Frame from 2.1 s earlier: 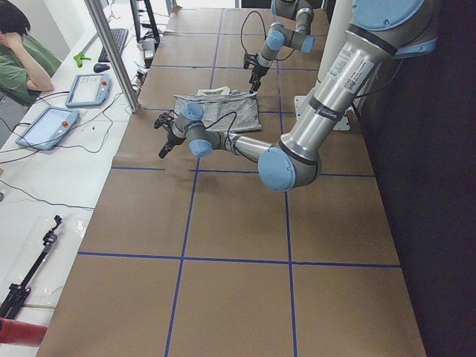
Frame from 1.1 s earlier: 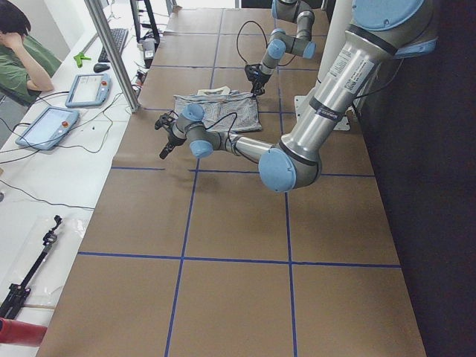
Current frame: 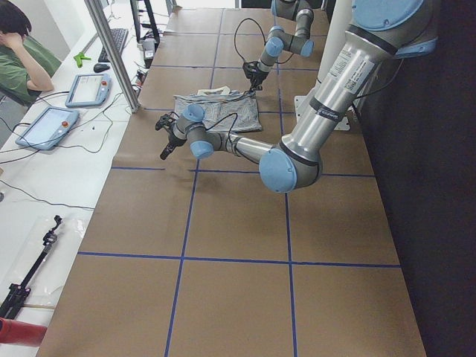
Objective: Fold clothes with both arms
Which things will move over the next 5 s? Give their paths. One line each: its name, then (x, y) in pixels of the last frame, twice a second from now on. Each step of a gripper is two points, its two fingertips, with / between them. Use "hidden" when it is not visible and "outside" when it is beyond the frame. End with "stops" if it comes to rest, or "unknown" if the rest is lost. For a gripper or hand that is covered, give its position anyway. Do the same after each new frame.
robot's right gripper: (251, 93)/(251, 93) (253, 89)/(253, 89) (257, 90)/(256, 86) (255, 90)/(252, 78) (252, 95)/(250, 86) (255, 94)/(255, 93) (254, 92)/(254, 92) (255, 88)/(255, 88) (257, 87)/(257, 87) (250, 89)/(248, 79) (233, 94)/(232, 81)

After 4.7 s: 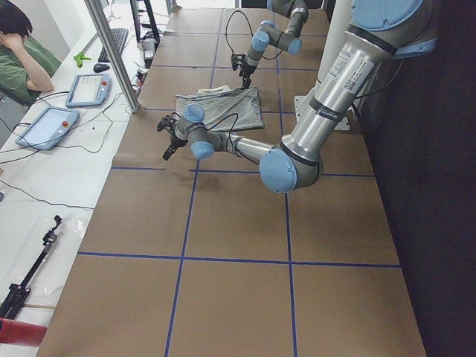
robot's left gripper: (166, 159)/(176, 148) (167, 159)/(178, 147) (168, 159)/(178, 147) (168, 159)/(178, 147) (168, 159)/(178, 147) (167, 156)/(178, 144) (167, 149)/(178, 137) (185, 128)/(193, 113) (229, 116)/(231, 101) (254, 118)/(252, 107) (261, 117)/(259, 110)
robot's right gripper: (244, 90)/(242, 78) (232, 95)/(230, 82) (231, 96)/(229, 82) (226, 89)/(224, 76) (221, 81)/(220, 68) (213, 78)/(212, 66) (205, 85)/(204, 74) (200, 76)/(200, 66) (208, 59)/(208, 52) (210, 56)/(210, 50) (211, 55)/(212, 49)

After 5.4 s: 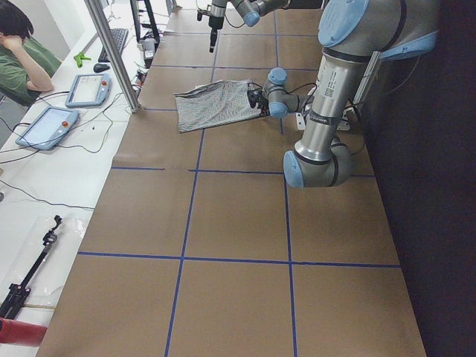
robot's left gripper: (261, 116)/(259, 109) (260, 115)/(259, 109) (260, 116)/(258, 110) (260, 115)/(258, 109) (259, 113)/(259, 112) (259, 113)/(259, 113) (260, 117)/(260, 117) (262, 122)/(262, 122) stops
robot's right gripper: (211, 54)/(212, 48) (211, 54)/(212, 48) (211, 54)/(212, 48) (211, 54)/(212, 48) (211, 54)/(212, 48) (213, 55)/(215, 50) (226, 65)/(231, 60) (241, 79)/(247, 76) (250, 86)/(256, 81) (258, 94)/(263, 87) (257, 96)/(262, 90)

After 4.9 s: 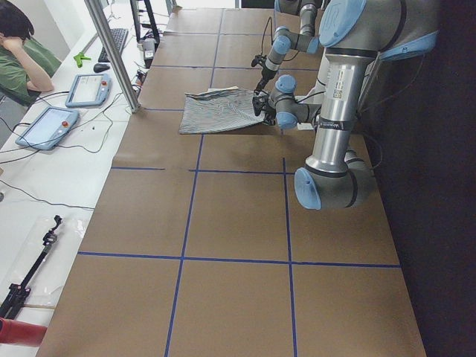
striped shirt: (222, 112) (222, 112) (222, 112) (222, 112) (223, 112) (225, 111) (230, 112) (237, 116) (244, 121) (242, 122) (239, 122)
robot's left gripper: (265, 122)/(265, 122) (265, 121)/(265, 121) (265, 121)/(265, 121) (265, 121)/(265, 121) (265, 121)/(265, 121) (266, 119)/(266, 119) (273, 104)/(273, 104) (279, 93)/(279, 92) (252, 101)/(252, 101) (225, 112)/(225, 112) (213, 125)/(213, 125)
robot's right gripper: (257, 95)/(262, 90) (258, 96)/(262, 91) (258, 97)/(263, 92) (260, 96)/(261, 95) (260, 95)/(260, 95) (259, 92)/(259, 92) (263, 79)/(263, 79) (269, 71)/(269, 71) (257, 80)/(257, 80) (235, 89)/(235, 89) (219, 99)/(219, 99)

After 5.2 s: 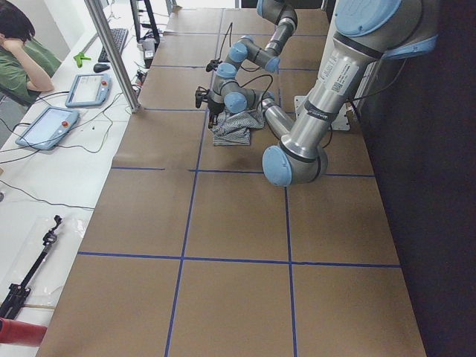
robot's left gripper: (210, 128)/(210, 128) (208, 130)/(208, 127) (199, 134)/(205, 121) stops
robot's right gripper: (215, 100)/(215, 100) (212, 102)/(216, 98) (218, 94)/(226, 86) (250, 105)/(254, 94) (263, 110)/(263, 102) (265, 108)/(264, 102) (268, 109)/(267, 103) (269, 110)/(268, 104) (268, 110)/(267, 104) (269, 112)/(266, 101) (267, 109)/(266, 106)

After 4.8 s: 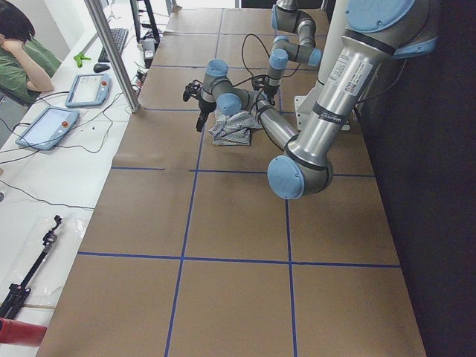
striped shirt: (238, 123) (234, 123) (226, 124) (221, 124) (215, 123) (208, 123) stops
robot's left gripper: (199, 131)/(206, 118) (199, 130)/(206, 117) (200, 130)/(206, 116) (200, 130)/(206, 116) (201, 130)/(206, 116) (201, 133)/(208, 120) (198, 140)/(207, 127) (198, 134)/(204, 120) (199, 116)/(202, 103) (202, 103)/(207, 93) (196, 97)/(202, 85)
robot's right gripper: (268, 110)/(266, 105) (259, 105)/(259, 104) (239, 94)/(239, 93) (224, 88)/(224, 88) (204, 95)/(204, 95) (194, 98)/(195, 94) (191, 101)/(192, 93) (187, 83)/(188, 74) (186, 56)/(184, 48) (189, 48)/(186, 41) (190, 45)/(189, 38)

